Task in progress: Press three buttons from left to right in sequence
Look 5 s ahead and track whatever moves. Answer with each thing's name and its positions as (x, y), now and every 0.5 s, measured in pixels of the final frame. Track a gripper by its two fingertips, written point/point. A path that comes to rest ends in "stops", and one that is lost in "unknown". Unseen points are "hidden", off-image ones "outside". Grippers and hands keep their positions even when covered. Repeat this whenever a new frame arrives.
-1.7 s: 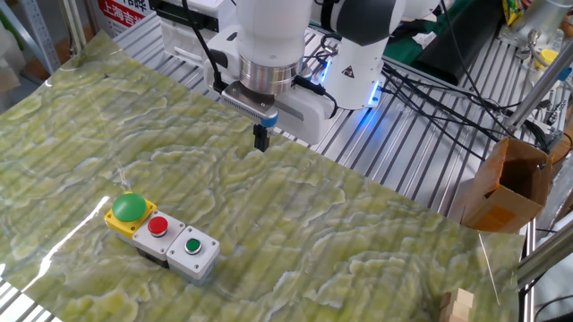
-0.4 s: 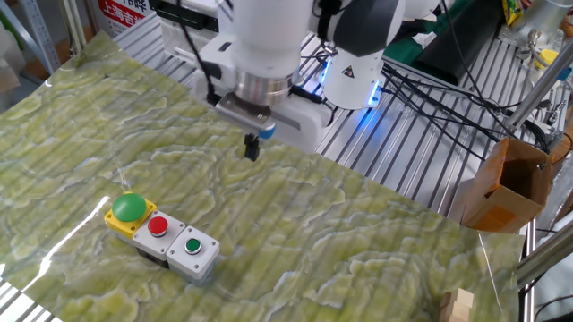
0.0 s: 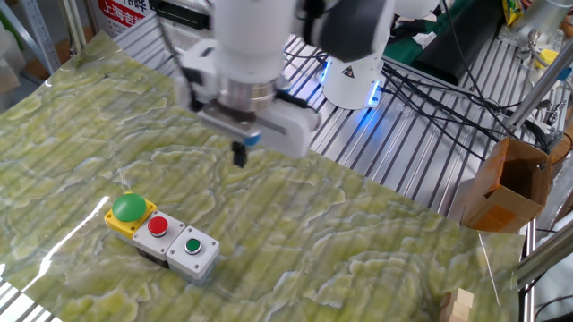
gripper: (237, 163)/(237, 163) (196, 160)/(196, 160) (158, 150)/(158, 150) (148, 147)/(148, 147) (148, 147)/(148, 147) (149, 146)/(149, 146) (149, 144)/(149, 144) (142, 151)/(142, 151) (129, 170)/(129, 170) (125, 184)/(125, 184) (121, 195)/(121, 195)

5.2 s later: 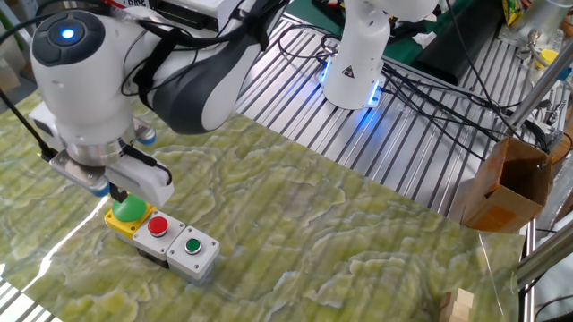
gripper: (119, 197)/(119, 197) (120, 196)/(120, 196) (116, 197)/(116, 197) (115, 199)/(115, 199) (125, 208)/(125, 208) (122, 213)/(122, 213) (119, 216)/(119, 216) (123, 209)/(123, 209) (126, 203)/(126, 203) (136, 216)/(136, 216) (148, 221)/(148, 221)

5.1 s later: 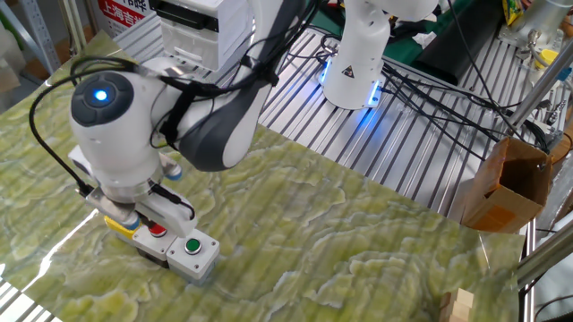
gripper: (149, 223)/(149, 223) (148, 230)/(148, 230) (148, 232)/(148, 232) (154, 219)/(154, 219) (161, 211)/(161, 211) (181, 226)/(181, 226) (181, 226)/(181, 226) (181, 226)/(181, 226) (176, 220)/(199, 242) (188, 231)/(220, 262) (193, 237)/(224, 269)

